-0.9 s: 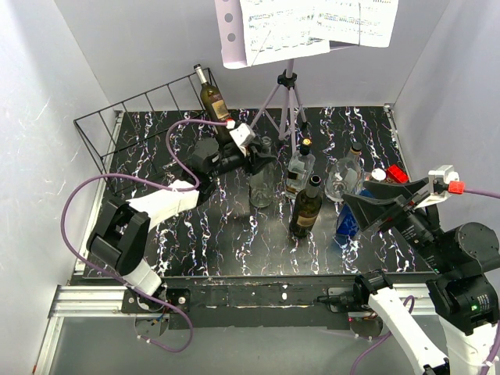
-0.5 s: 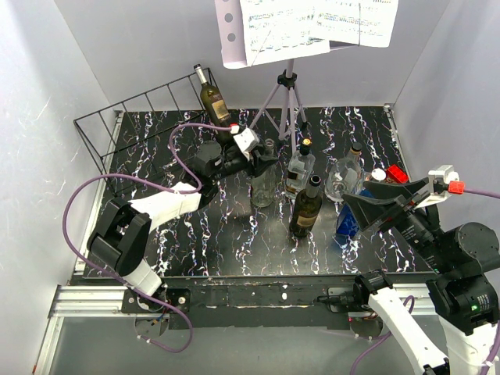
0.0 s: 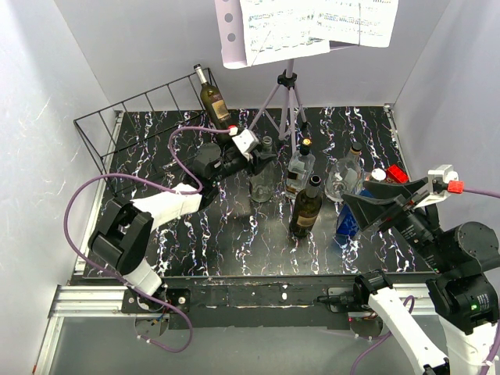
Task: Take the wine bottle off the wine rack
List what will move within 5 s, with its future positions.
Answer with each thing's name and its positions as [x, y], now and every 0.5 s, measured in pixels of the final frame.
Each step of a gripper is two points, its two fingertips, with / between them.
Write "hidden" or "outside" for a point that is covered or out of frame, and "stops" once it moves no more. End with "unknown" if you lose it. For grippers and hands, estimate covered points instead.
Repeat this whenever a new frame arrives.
dark green wine bottle with tan label: [216, 110] [216, 110] [216, 110] [216, 110] [216, 110] [216, 110] [217, 110] [218, 110] [221, 112] [217, 117] [217, 159]
robot's left gripper: [270, 146]/[276, 155] [251, 119]/[274, 137] [194, 87]/[219, 85] [188, 83]/[204, 74] [191, 80]/[205, 72] [198, 83]/[209, 77] [204, 81]/[212, 77] [206, 81]/[210, 79] [211, 79]/[216, 79] [208, 87]/[214, 88] [208, 127]/[214, 130]
robot's right gripper: [344, 192]/[364, 181] [344, 192]/[363, 181] [343, 191]/[362, 181] [337, 186]/[356, 177] [331, 181]/[350, 173] [330, 178]/[349, 170] [327, 173]/[346, 166] [325, 169]/[345, 163] [329, 171]/[348, 164] [333, 176]/[352, 168] [334, 179]/[353, 169]

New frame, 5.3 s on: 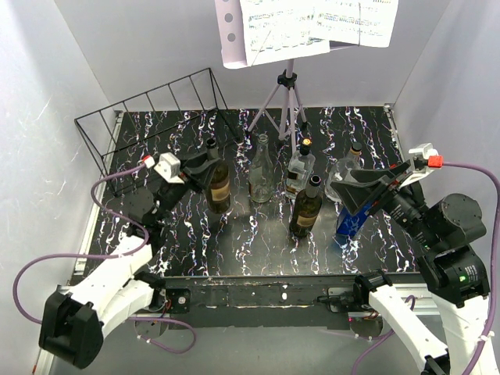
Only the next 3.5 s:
dark green wine bottle with tan label: [217, 181] [241, 208] [253, 207] [256, 206] [257, 206] [258, 209] stops
robot's left gripper: [212, 152]/[218, 157] [244, 178]/[249, 184] [258, 180]/[262, 187] [264, 178]/[270, 186] [246, 161]/[266, 187] [217, 144]/[243, 169] [190, 173]/[214, 194] [188, 178]/[211, 199]
robot's right gripper: [333, 180]/[351, 170] [334, 181]/[351, 171] [334, 181]/[351, 171] [335, 181]/[352, 172] [335, 189]/[354, 181] [342, 196]/[366, 194] [340, 209]/[363, 206] [340, 210]/[361, 206]

